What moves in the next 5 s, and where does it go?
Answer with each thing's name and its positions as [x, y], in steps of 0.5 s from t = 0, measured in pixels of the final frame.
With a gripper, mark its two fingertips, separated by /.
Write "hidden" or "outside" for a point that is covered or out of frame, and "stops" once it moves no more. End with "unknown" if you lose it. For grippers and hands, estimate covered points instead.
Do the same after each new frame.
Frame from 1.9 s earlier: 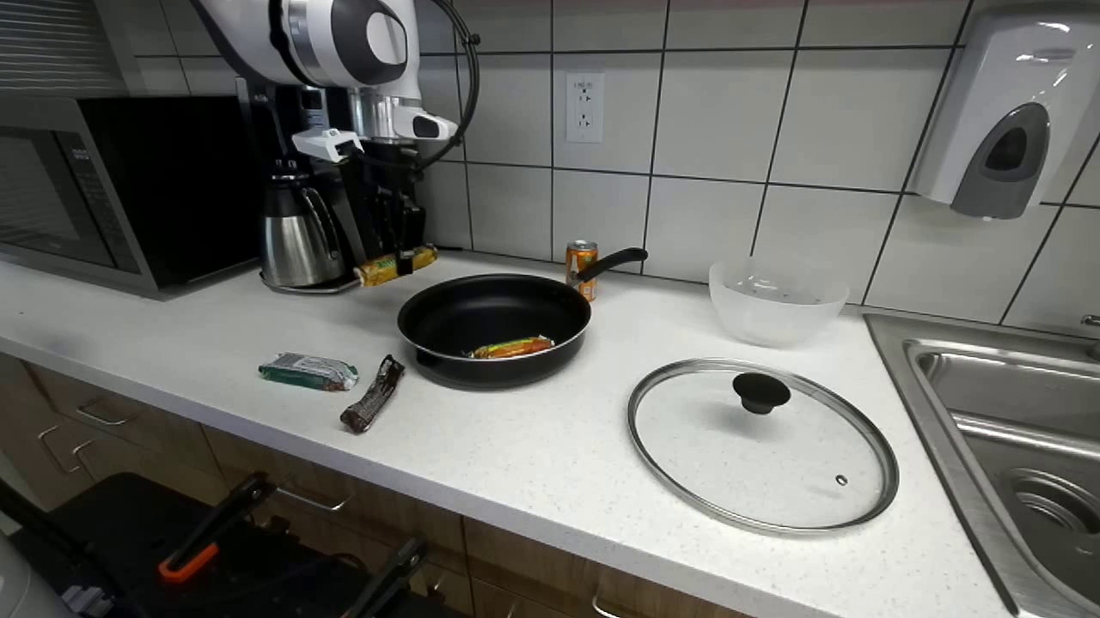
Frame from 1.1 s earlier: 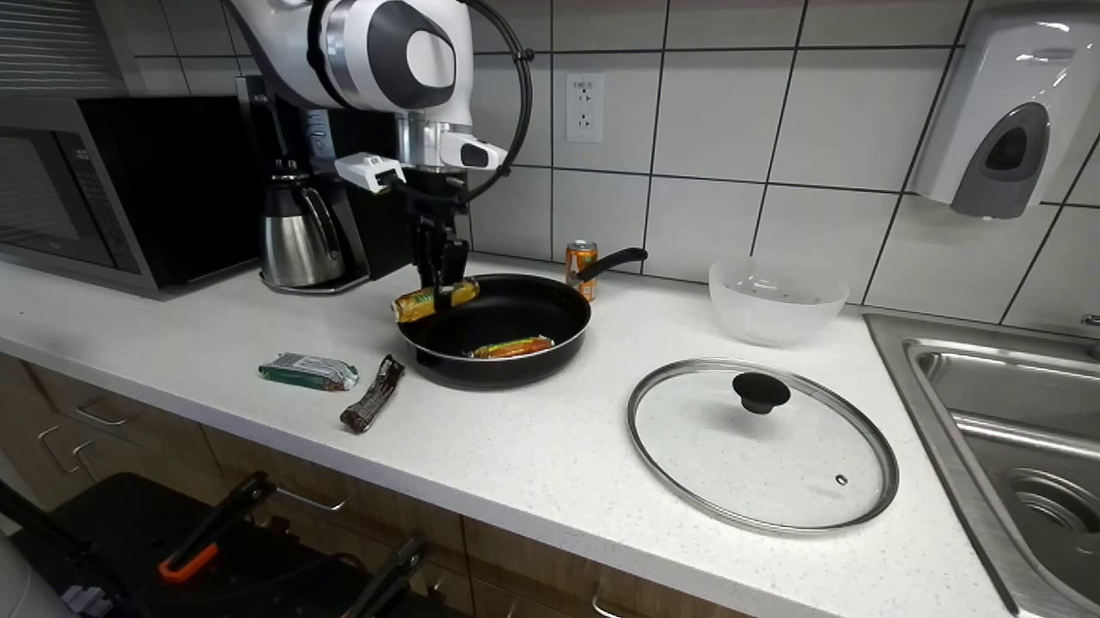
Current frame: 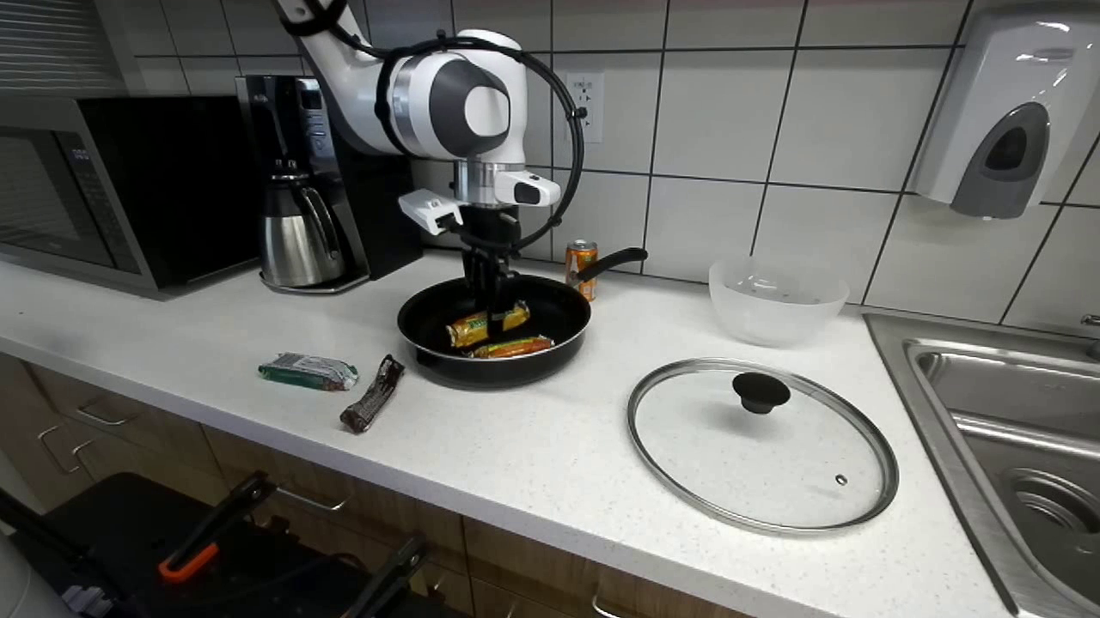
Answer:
gripper: [495, 334]/[482, 325] [507, 338]/[495, 329] [508, 339]/[493, 328] [506, 327]/[479, 308] [480, 311]/[452, 292] [442, 287]/[411, 271] [397, 273]/[365, 260] [342, 288]/[323, 274] [307, 312]/[303, 295] [299, 340]/[306, 318] [296, 364]/[311, 338]

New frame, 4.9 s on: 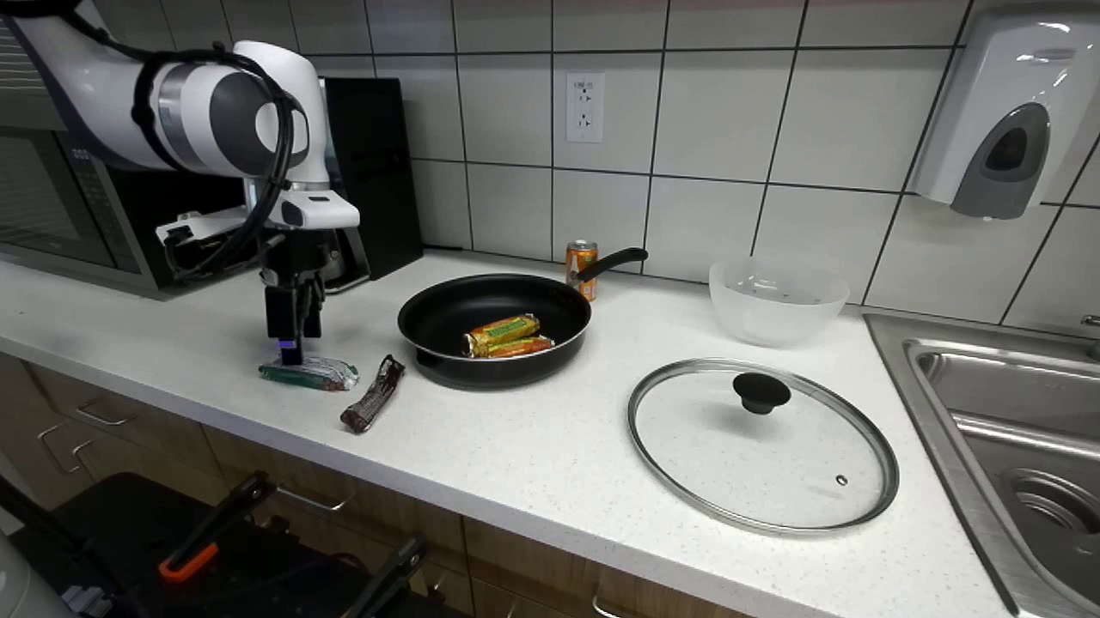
green and silver snack bar: [309, 371] [309, 371] [309, 371] [311, 360] [318, 334] [354, 314] [409, 299] [438, 297] [463, 299] [478, 309] [486, 320]
gripper: [296, 361]/[310, 336] [291, 378]/[311, 349] [294, 386]/[314, 358] [301, 371]/[310, 357] [306, 342]/[313, 330] [350, 324]/[352, 312] [408, 311]/[402, 300] [445, 307]/[435, 298] [466, 308]/[456, 300] [480, 319]/[470, 311] [488, 336]/[478, 328]

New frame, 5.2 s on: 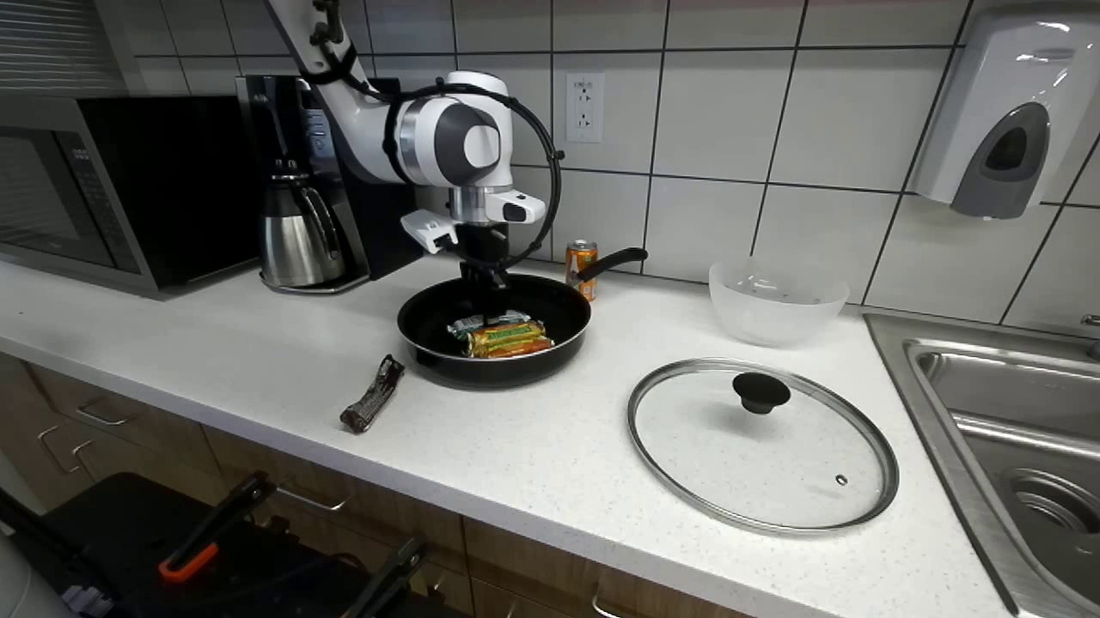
gripper: [490, 337]/[481, 329] [493, 339]/[473, 324] [484, 315]/[459, 298] [456, 296]/[429, 280] [414, 295]/[385, 280] [378, 314]/[344, 300] [364, 344]/[322, 331] [383, 367]/[337, 353] [394, 382]/[351, 365] [397, 395]/[356, 375] [394, 395]/[370, 381]

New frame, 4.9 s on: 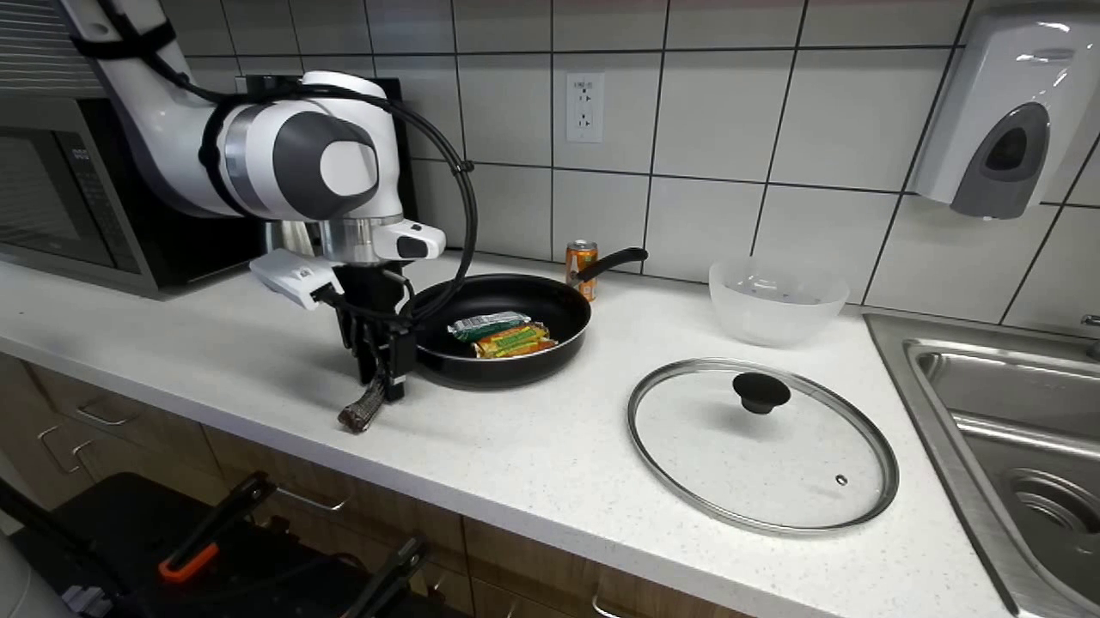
dark brown snack bar: [371, 397] [358, 387] [351, 362] [354, 335] [378, 307] [415, 294] [447, 297] [468, 301] [477, 303] [481, 309] [483, 310]
gripper: [395, 396]/[367, 380] [389, 379]/[379, 374] [380, 352]/[371, 348] [382, 328]/[372, 324] [405, 301]/[396, 296] [442, 287]/[432, 283] [471, 294]/[463, 289] [488, 301]/[481, 296] [497, 302]/[492, 297] [498, 311]/[493, 305] [503, 314]/[487, 298]

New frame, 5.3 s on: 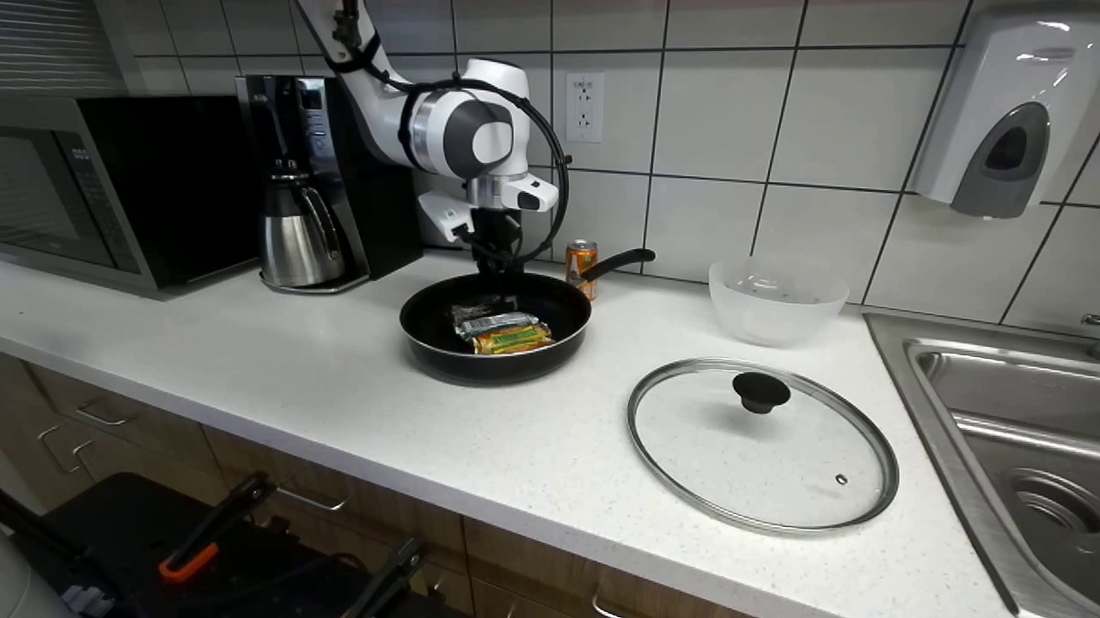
gripper: [507, 313]/[485, 291] [500, 299]/[477, 277] [491, 292]/[467, 268] [493, 296]/[468, 273] [518, 305]/[492, 282] [565, 320]/[538, 294] [613, 344]/[586, 312] [646, 360]/[620, 322] [646, 360]/[620, 322] [651, 363]/[625, 325] [685, 364]/[655, 327]

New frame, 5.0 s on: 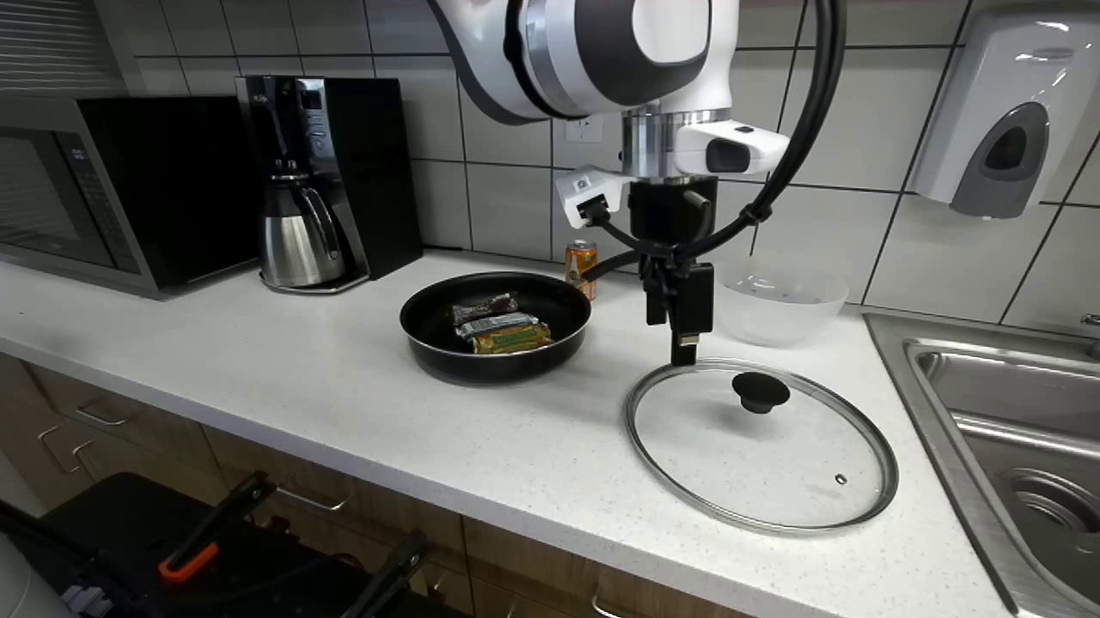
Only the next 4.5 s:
glass lid with black knob: [761, 443] [761, 443] [761, 443] [761, 443] [761, 442] [761, 441] [758, 430] [754, 416] [740, 386] [729, 362]
gripper: [685, 364]/[655, 327] [726, 380]/[692, 341] [752, 405]/[718, 362] [773, 422]/[738, 378] [779, 425]/[750, 388] [778, 423]/[755, 393] [777, 419]/[754, 390] [770, 398]/[746, 371] [759, 365]/[733, 340] [742, 337]/[716, 315]

